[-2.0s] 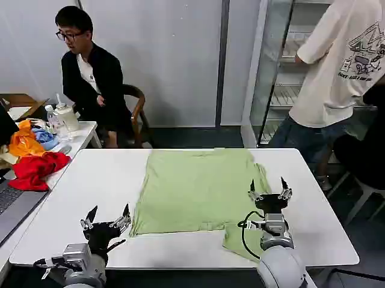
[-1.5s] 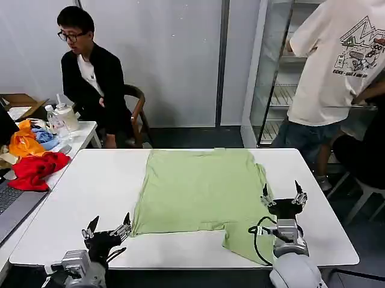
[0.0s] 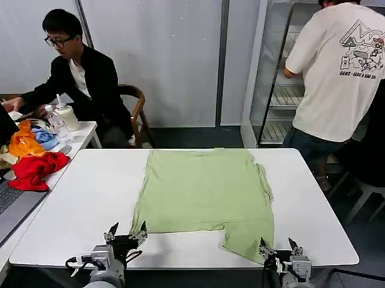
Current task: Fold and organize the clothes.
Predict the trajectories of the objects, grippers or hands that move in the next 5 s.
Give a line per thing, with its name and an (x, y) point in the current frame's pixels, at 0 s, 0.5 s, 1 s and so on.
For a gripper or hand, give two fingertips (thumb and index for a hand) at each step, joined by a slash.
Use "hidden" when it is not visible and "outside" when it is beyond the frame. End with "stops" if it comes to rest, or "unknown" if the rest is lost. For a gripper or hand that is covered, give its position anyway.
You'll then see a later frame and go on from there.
light green T-shirt: (205, 197) (205, 197) (205, 197) (205, 197) (205, 197) (205, 197) (206, 196) (205, 200) (204, 197) (205, 188) (204, 184)
hand on the left: (8, 109)/(2, 106) (9, 115)/(5, 120) (8, 115)/(5, 121) (6, 114)/(3, 119) (4, 112)/(1, 117) (4, 105)/(5, 117) (2, 104)/(3, 115) (2, 106)/(1, 113) stops
hand on the right: (41, 112)/(36, 115) outside outside outside (7, 133)/(1, 142) (6, 129)/(1, 140) (5, 128)/(1, 138) (5, 127)/(1, 134) (5, 125)/(1, 133) (7, 126)/(1, 133) (6, 121)/(1, 128)
robot's left gripper: (122, 225)/(145, 223) (129, 225)/(151, 224) (131, 224)/(153, 223) (136, 228)/(157, 227) (139, 228)/(142, 228) (143, 230)/(143, 230) (144, 232)/(144, 232) (140, 235)/(140, 235) (134, 225)/(134, 225) (137, 208)/(137, 208) (140, 198)/(140, 198)
robot's right gripper: (261, 237)/(284, 237) (255, 241)/(277, 240) (254, 243)/(276, 242) (254, 244)/(276, 244) (253, 244)/(275, 243) (263, 243)/(263, 243) (264, 244)/(264, 244) (268, 233)/(268, 233) (272, 215)/(272, 215) (268, 198)/(268, 198) (265, 189)/(265, 189)

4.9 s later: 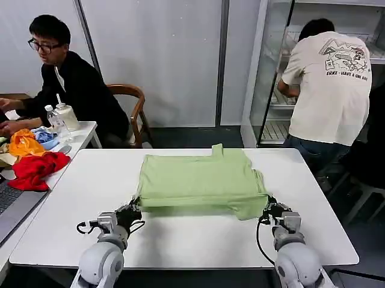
light green T-shirt: (205, 184) (203, 182) (203, 181) (203, 181) (202, 181) (202, 182) (201, 183) (201, 185) (200, 194) (199, 209) (198, 218)
lime green printed shirt: (2, 140) (6, 132) (5, 133) (6, 126) (10, 113) (16, 112) (23, 110) (29, 111) (31, 112) (36, 107) (36, 101)
hand on the left: (4, 106)/(1, 112) (5, 105)/(2, 112) (14, 114)/(8, 120) (15, 112)/(7, 115) (8, 101)/(2, 100) (11, 97)/(5, 98) (14, 93)/(8, 97) (19, 95)/(14, 100) (22, 94)/(15, 95) (21, 98)/(17, 101) (20, 87)/(14, 90)
hand on the right: (5, 125)/(1, 131) (9, 112)/(4, 119) (21, 116)/(16, 121) (27, 118)/(23, 123) (27, 116)/(23, 121) (27, 110)/(23, 114) (27, 103)/(23, 107) (28, 102)/(24, 106) (26, 101)/(21, 105) (26, 91)/(21, 94) (30, 88)/(26, 90)
robot's left gripper: (139, 200)/(139, 200) (141, 193)/(141, 193) (133, 194)/(151, 192) (127, 194)/(146, 193) (125, 196)/(144, 196) (139, 203)/(139, 203) (138, 208)/(138, 208) (136, 211)/(136, 211) (128, 224)/(128, 224) (123, 245)/(123, 245) (123, 261)/(123, 261)
robot's right gripper: (266, 191)/(266, 191) (260, 183)/(260, 183) (250, 187)/(269, 185) (254, 186)/(274, 185) (257, 195)/(277, 194) (261, 201)/(261, 201) (259, 205)/(259, 205) (261, 211)/(261, 211) (265, 228)/(265, 228) (265, 258)/(265, 258) (267, 258)/(267, 258)

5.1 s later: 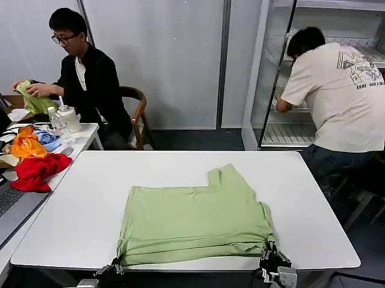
light green T-shirt: (198, 220) (195, 223) (194, 224) stops
lime green printed shirt: (36, 100) (37, 103) (44, 103) (30, 99) (35, 90) (41, 87) (46, 86) (45, 86) (51, 80) (54, 80) (35, 74)
hand on the left: (19, 85)/(14, 88) (25, 89)/(23, 94) (29, 89)/(27, 94) (18, 75)/(14, 80) (16, 71)/(15, 77) (15, 68)/(16, 74) (14, 65)/(17, 71) (19, 53)/(21, 61) (28, 63)/(31, 69) (51, 86)/(57, 91) (26, 74)/(29, 78)
hand on the right: (31, 87)/(26, 89) (30, 83)/(26, 88) (32, 83)/(28, 85) (29, 79)/(25, 82) (30, 65)/(25, 67) (31, 56)/(26, 58) (32, 50)/(27, 51) (28, 54)/(25, 59) (28, 41)/(23, 41) (34, 44)/(29, 46) (19, 44)/(16, 43)
robot's left gripper: (122, 264)/(123, 264) (121, 268)/(122, 268) (115, 260)/(116, 260) (102, 257)/(126, 256) (101, 246)/(125, 245) (102, 239)/(125, 237) (102, 236)/(125, 234) (102, 234)/(125, 232) (98, 222)/(121, 219) (100, 208)/(121, 205) (109, 199)/(130, 197)
robot's right gripper: (265, 257)/(265, 257) (261, 262)/(261, 262) (263, 267)/(263, 267) (252, 267)/(275, 266) (254, 277)/(278, 275) (252, 265)/(277, 263) (251, 248)/(275, 246) (252, 213)/(278, 211) (252, 194)/(276, 193) (249, 183)/(269, 182) (242, 181)/(261, 179)

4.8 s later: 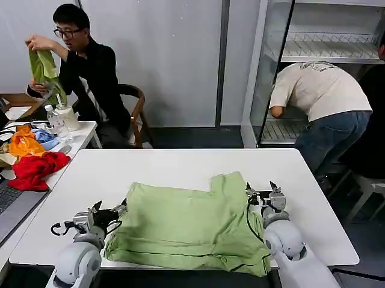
light green T-shirt: (192, 226) (192, 226) (192, 226) (192, 226) (192, 226) (192, 225) (192, 222) (191, 219) (190, 218) (189, 220) (189, 225)
lime green printed shirt: (46, 76) (17, 72) hidden hidden hidden hidden hidden hidden (1, 83) stops
orange shirt: (25, 142) (25, 142) (25, 142) (25, 142) (25, 142) (25, 142) (25, 142) (25, 142) (25, 142) (26, 123) (27, 92)
hand on the left: (40, 84)/(48, 89) (5, 59)/(2, 62) outside outside outside outside outside outside (18, 122)/(14, 127) (14, 99)/(11, 104) (6, 61)/(4, 65)
hand on the right: (30, 41)/(26, 43) (2, 48)/(0, 43) outside outside outside outside outside outside (28, 125)/(17, 129) (21, 99)/(13, 101) (10, 55)/(5, 54)
robot's left gripper: (105, 202)/(126, 200) (117, 196)/(137, 194) (123, 191)/(142, 190) (123, 192)/(142, 191) (135, 193)/(135, 193) (134, 195)/(135, 195) (135, 192)/(135, 192) (132, 183)/(132, 183) (127, 183)/(128, 183) (125, 191)/(125, 191) (127, 201)/(128, 201)
robot's right gripper: (245, 181)/(265, 180) (238, 181)/(256, 179) (232, 182)/(249, 180) (229, 183)/(246, 181) (238, 184)/(238, 184) (238, 184)/(238, 184) (238, 179)/(238, 179) (237, 171)/(237, 171) (238, 171)/(238, 171) (243, 181)/(243, 181) (249, 190)/(249, 190)

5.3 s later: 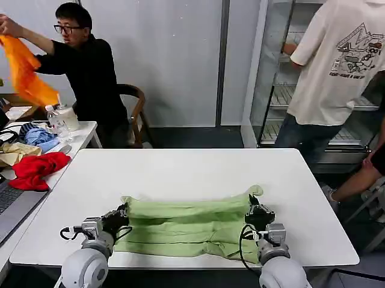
light green T-shirt: (189, 228) (189, 231) (189, 233) (189, 233) (189, 233) (189, 233) (189, 233) (189, 233) (190, 232) (175, 229) (151, 224)
orange shirt: (28, 73) (36, 71) (37, 71) (35, 76) (34, 74) (32, 72) (31, 71) (33, 68) (34, 69) (33, 89) (31, 120)
hand on the left: (2, 38)/(1, 42) (10, 48)/(12, 56) (10, 51)/(15, 57) (6, 46)/(8, 51) (8, 43)/(9, 48) (10, 39)/(10, 45) (12, 35)/(10, 42) (13, 35)/(12, 41) (11, 39)/(10, 46) outside outside
hand on the right: (3, 28)/(0, 26) (20, 46)/(16, 51) (16, 44)/(9, 42) (14, 43)/(7, 41) (21, 54)/(17, 54) (28, 64)/(27, 68) (35, 74)/(37, 82) (45, 84)/(38, 92) (45, 91)/(36, 97) outside outside
robot's left gripper: (126, 205)/(127, 205) (128, 210)/(128, 210) (117, 216)/(137, 214) (114, 217)/(135, 215) (102, 204)/(124, 202) (104, 224)/(126, 221) (108, 226)/(130, 224) (117, 226)/(136, 226) (127, 228)/(127, 227) (119, 225)/(120, 225) (89, 210)/(90, 210)
robot's right gripper: (250, 196)/(250, 196) (252, 206)/(252, 206) (241, 215)/(263, 214) (246, 216)/(268, 215) (252, 199)/(275, 198) (260, 192)/(284, 192) (263, 189)/(287, 189) (263, 188)/(287, 189) (263, 189)/(287, 190) stops

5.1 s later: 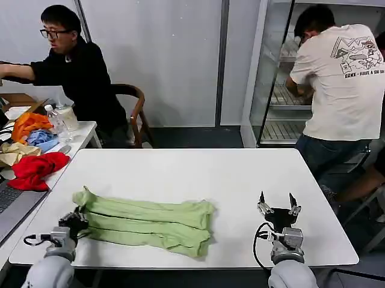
light green T-shirt: (146, 223) (141, 219) (152, 221) (161, 222) (163, 224) (165, 225) (165, 225) (165, 225) (165, 225) (163, 225) (161, 224)
lime green printed shirt: (1, 83) (2, 98) (20, 68) (63, 60) (83, 74) (98, 99) (101, 113) (101, 120) (100, 120) (103, 119) (111, 118)
hand on the left: outside outside (2, 29)/(2, 35) (31, 37)/(32, 44) (48, 51)/(49, 57) (66, 79)/(67, 84) (68, 96)/(66, 100) (65, 104)/(61, 108) (63, 104)/(60, 108) (81, 105)/(79, 109) (108, 107)/(108, 113)
hand on the right: outside outside (29, 19)/(25, 12) (72, 21)/(69, 14) (97, 38)/(94, 33) (110, 73)/(106, 75) (112, 102)/(108, 108) (114, 118)/(111, 126) (119, 119)/(118, 127) (120, 118)/(121, 126) (118, 116)/(119, 124)
robot's left gripper: (84, 206)/(84, 206) (80, 192)/(80, 192) (124, 194)/(124, 194) (159, 199)/(159, 199) (167, 208)/(187, 209) (163, 200)/(183, 200) (134, 193)/(156, 193) (122, 210)/(142, 209) (125, 220)/(145, 219) (134, 222)/(134, 222) (129, 221)/(129, 221)

